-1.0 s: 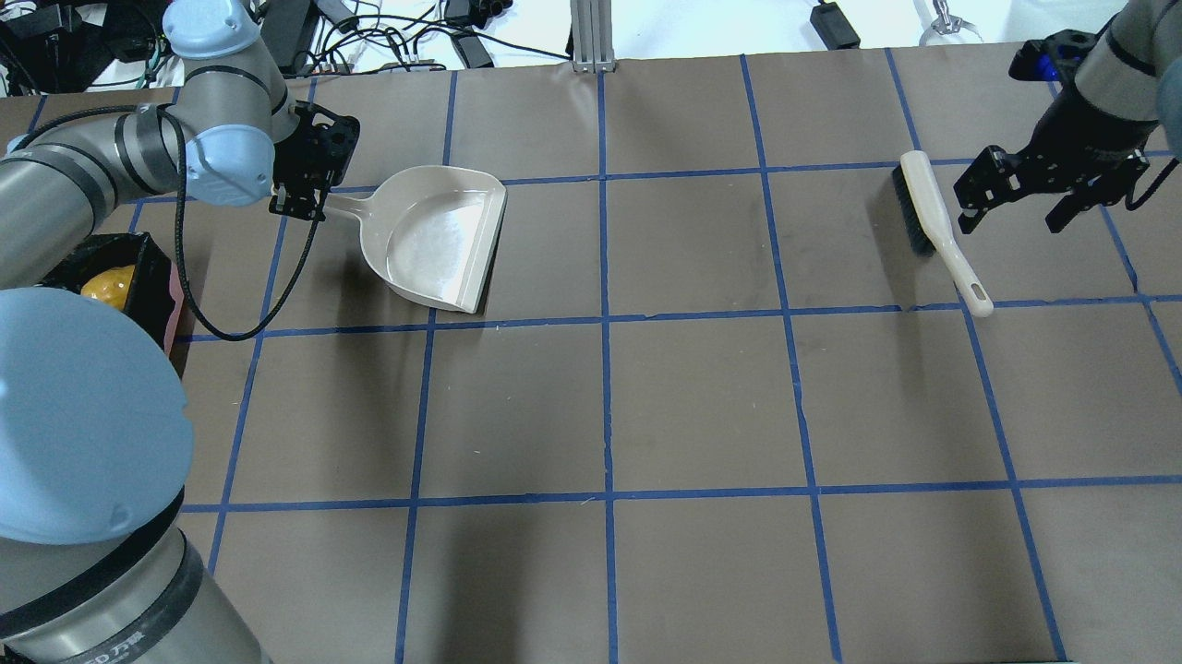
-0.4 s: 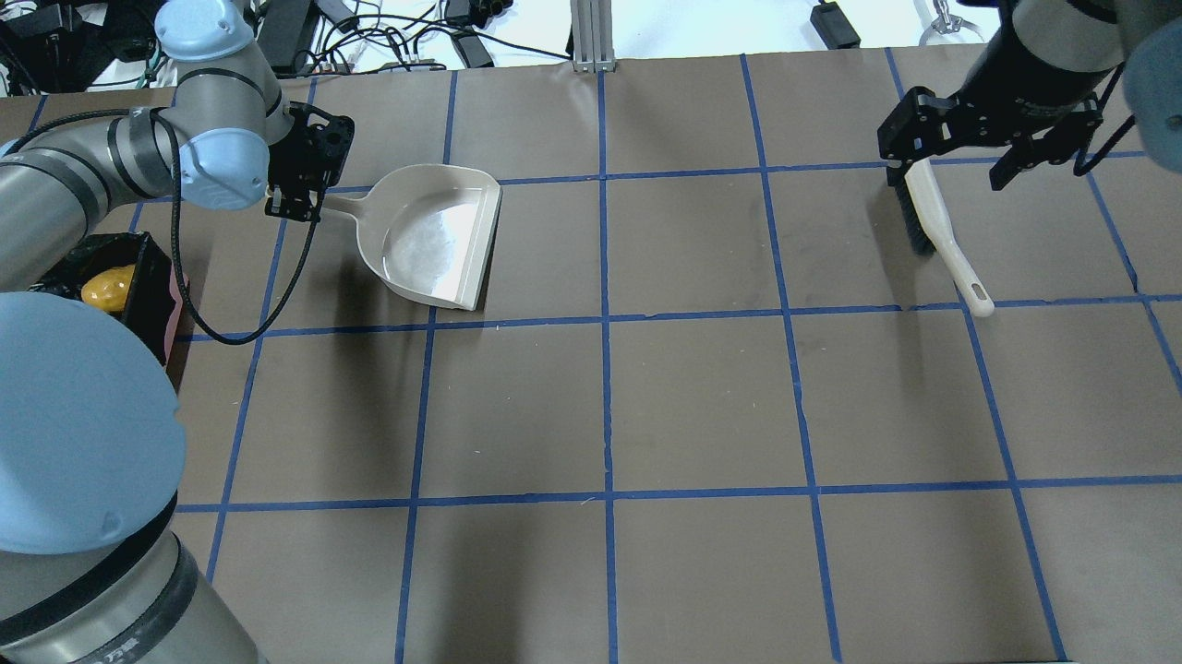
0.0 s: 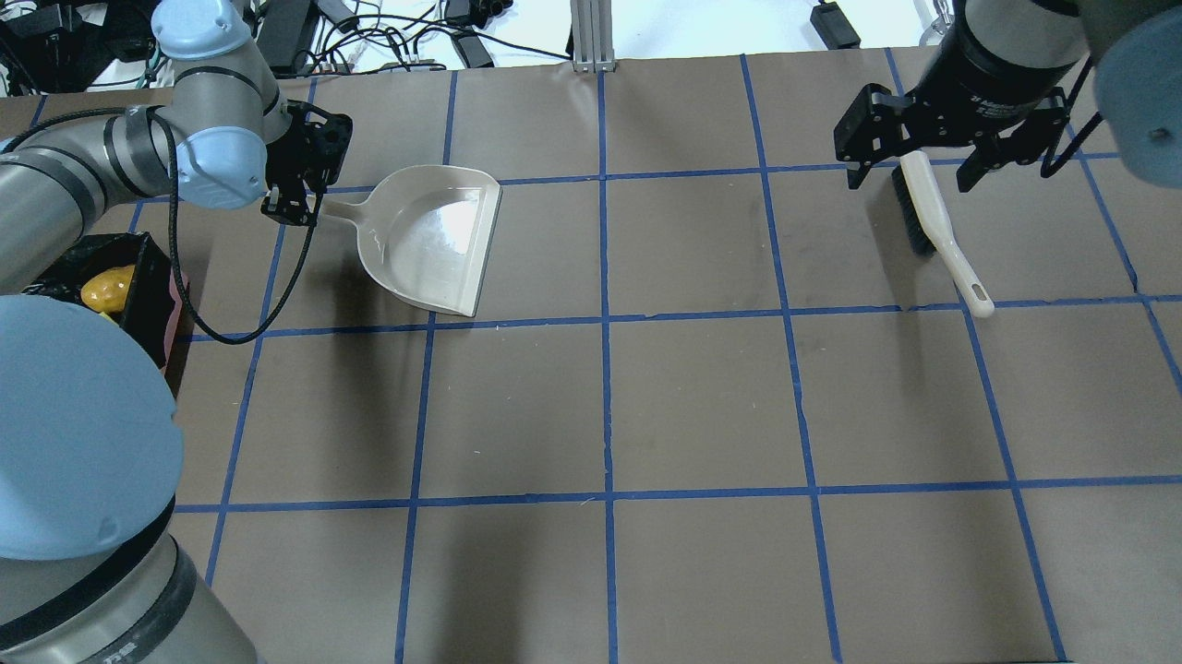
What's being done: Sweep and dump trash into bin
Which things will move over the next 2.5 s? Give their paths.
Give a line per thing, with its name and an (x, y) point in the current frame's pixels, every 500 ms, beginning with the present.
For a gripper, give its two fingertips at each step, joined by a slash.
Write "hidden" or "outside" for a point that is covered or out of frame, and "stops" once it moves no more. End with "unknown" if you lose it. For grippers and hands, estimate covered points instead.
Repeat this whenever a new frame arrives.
robot's left gripper: (320, 195)/(312, 225) (301, 168)/(295, 210) (259, 139)/(285, 180) (237, 157)/(313, 172) (256, 248)/(349, 231) (290, 281)/(384, 263)

